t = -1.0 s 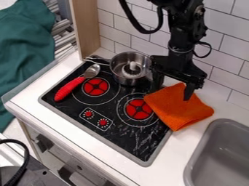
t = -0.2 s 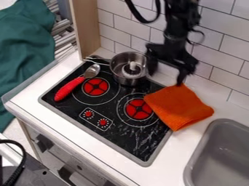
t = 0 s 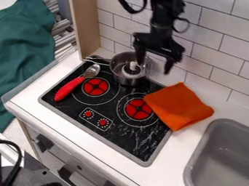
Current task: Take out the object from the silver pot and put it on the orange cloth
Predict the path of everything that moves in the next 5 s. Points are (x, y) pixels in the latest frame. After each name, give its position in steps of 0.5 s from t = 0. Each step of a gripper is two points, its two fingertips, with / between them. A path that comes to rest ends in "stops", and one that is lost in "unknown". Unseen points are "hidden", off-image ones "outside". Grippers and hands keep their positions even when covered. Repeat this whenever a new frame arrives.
black and white toy mushroom: (132, 70) (132, 70) (132, 70) (132, 70) (131, 66) (142, 62) (161, 63) (173, 86) (180, 99) stops
black robot gripper: (140, 65)/(166, 74) (125, 63)/(150, 71) (124, 66)/(144, 73) (128, 68)/(140, 71) (127, 64)/(136, 67) (138, 60)/(147, 63) (157, 59)/(168, 64) (169, 84)/(179, 87) (170, 87)/(186, 95) (166, 74)/(191, 83) (164, 66)/(194, 76)

